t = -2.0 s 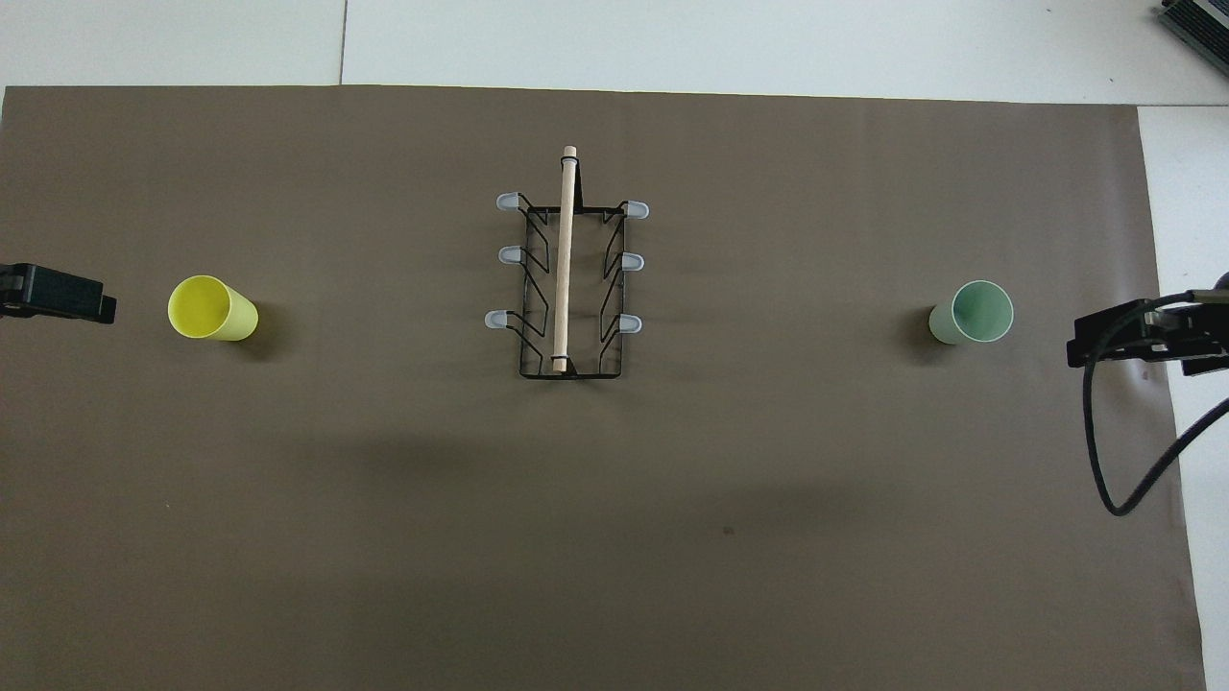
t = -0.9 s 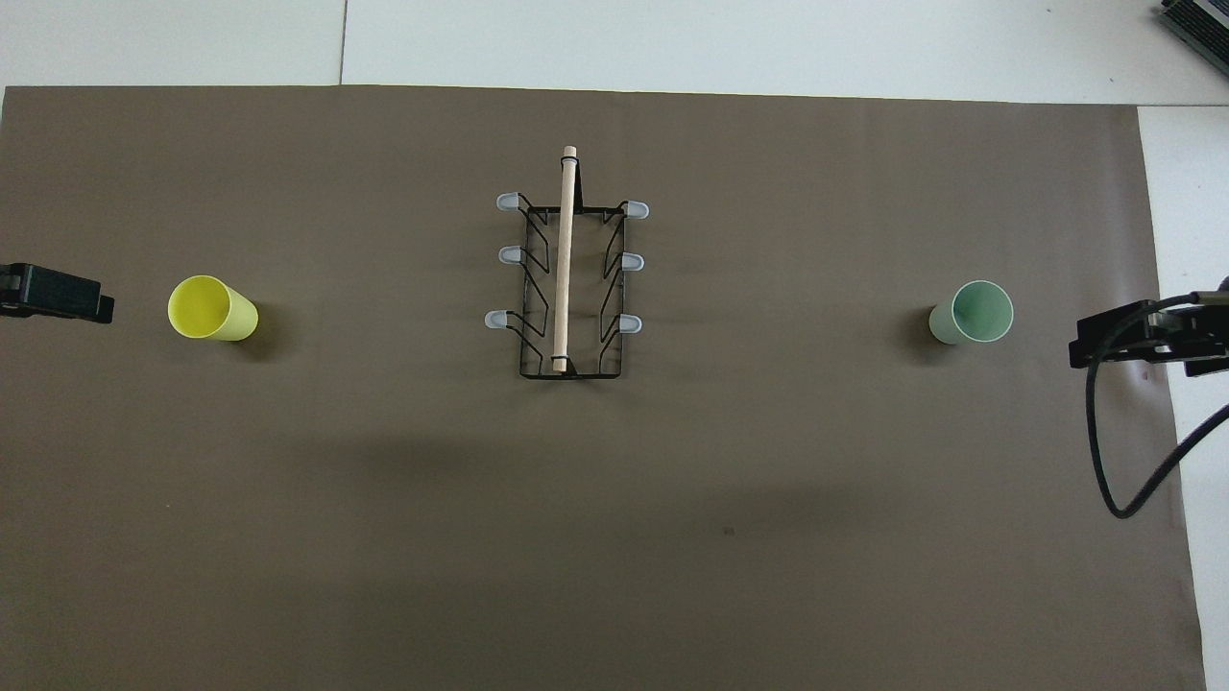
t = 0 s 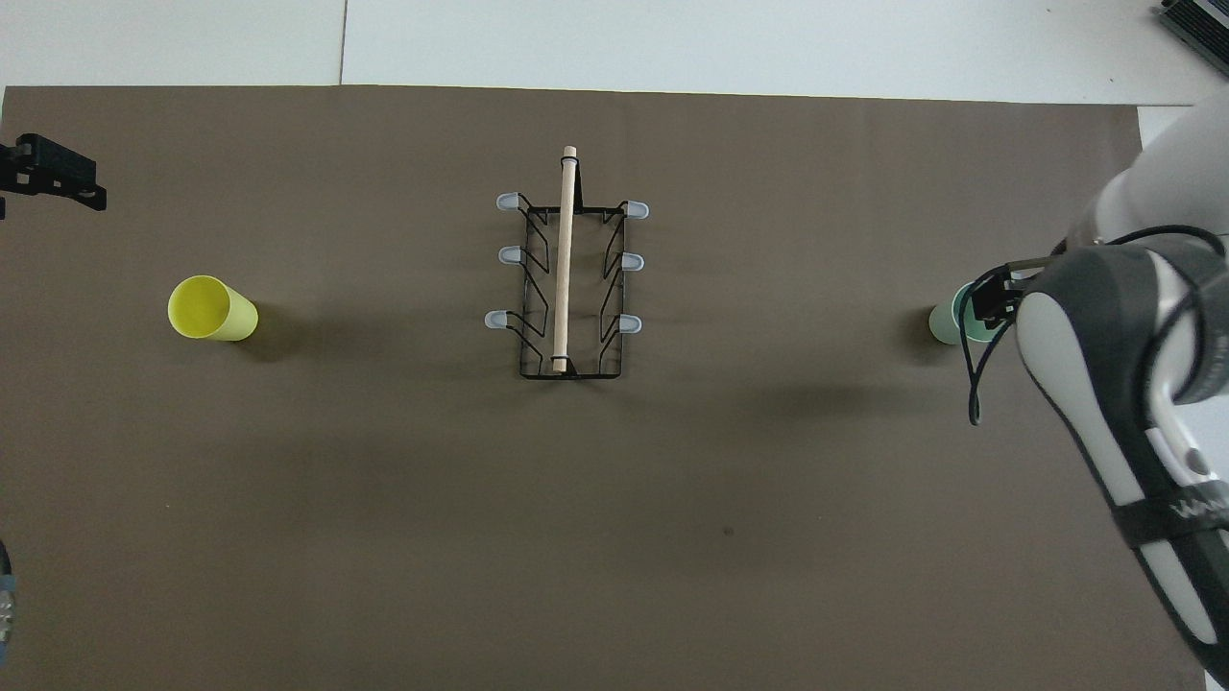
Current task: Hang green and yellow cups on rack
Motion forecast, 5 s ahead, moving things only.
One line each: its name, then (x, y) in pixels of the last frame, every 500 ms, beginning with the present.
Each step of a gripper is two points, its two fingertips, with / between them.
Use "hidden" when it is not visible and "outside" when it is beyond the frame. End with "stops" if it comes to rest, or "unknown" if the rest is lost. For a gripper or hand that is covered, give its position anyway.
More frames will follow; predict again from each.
yellow cup: (213, 309) (213, 309) (213, 309) (213, 309) (213, 309) (213, 309) (213, 309) (213, 309) (223, 301) (222, 298) (210, 279)
green cup: (972, 313) hidden (972, 313) (972, 313) (972, 313) (974, 313) (975, 313) (981, 313) (975, 311) hidden (933, 309)
robot's left gripper: (94, 196)/outside (95, 197)/(25, 238) (116, 208)/(76, 272) (120, 241)/(118, 313) (135, 281)/(155, 346) (148, 307)/(180, 364) (171, 308)/(210, 358) (196, 289)/(240, 336) (219, 283)/(264, 328) (227, 280)/(258, 309) (205, 249)/(237, 279)
robot's right gripper: (1071, 309)/(982, 318) (1007, 269)/(940, 314) (960, 250)/(951, 320) (939, 275)/(954, 340) (939, 296)/(950, 360) (949, 290)/(962, 354) (959, 281)/(976, 344) (973, 285)/(985, 335) (971, 283)/(973, 333) (974, 283)/(956, 331) (933, 281)/(902, 321)

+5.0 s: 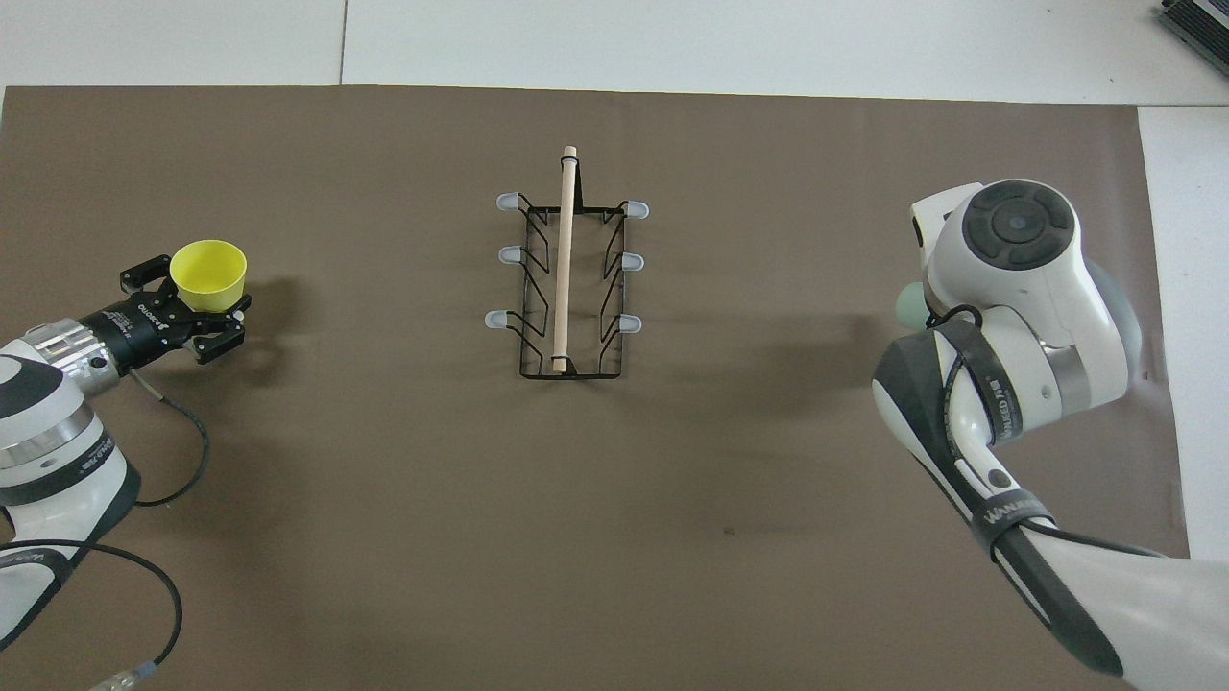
yellow cup: (209, 278) (177, 250) (185, 256) (221, 265) (260, 269) (298, 268) (334, 271) (371, 282) (408, 292) (430, 298) (458, 302)
green cup: (933, 309) (881, 273) (825, 237) (791, 257) (729, 283) (674, 307) (660, 312) (655, 311) (650, 310) (647, 309) (639, 317)
robot's left gripper: (204, 248)/(236, 279) (170, 226)/(200, 269) (174, 227)/(196, 277) (209, 237)/(219, 290) (242, 227)/(243, 283) (277, 222)/(268, 277) (340, 222)/(321, 273) (395, 243)/(367, 289) (422, 252)/(386, 293) (444, 258)/(409, 298) (459, 260)/(426, 300)
robot's right gripper: (932, 281)/(900, 320) (887, 248)/(849, 279) (831, 216)/(801, 247) (808, 231)/(779, 269) (719, 274)/(684, 313) (670, 293)/(637, 329) (648, 302)/(616, 338) stops

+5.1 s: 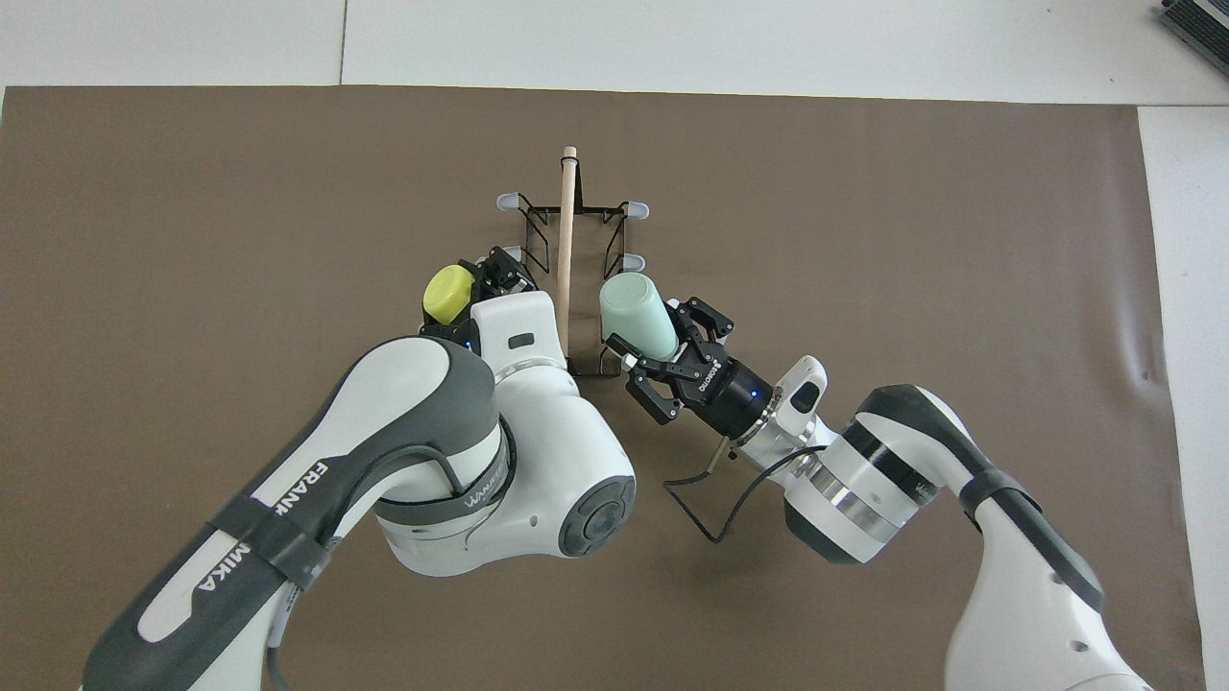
yellow cup: (463, 303) (486, 317) (486, 317) (505, 322) (511, 322) hidden (513, 322) stops
green cup: (638, 319) (615, 328) stops
robot's left gripper: (462, 261)/(428, 300) (482, 278)/(448, 314) (485, 281)/(451, 318) (502, 266)/(449, 324) (481, 250)/(420, 308) (428, 238)/(356, 287) (344, 248)/(255, 275) (223, 278)/(121, 287) (117, 281)/outside (101, 293)/outside (108, 315)/outside
robot's right gripper: (641, 296)/(611, 335) (652, 293)/(611, 348) (656, 287)/(615, 342) (751, 247)/(703, 301) (875, 228)/(829, 292) (1002, 219)/(961, 290) (1073, 199)/(1026, 270) (1039, 198)/(985, 267) (1001, 246)/(932, 306) (1062, 297)/(963, 319) (1204, 354)/(1101, 353)

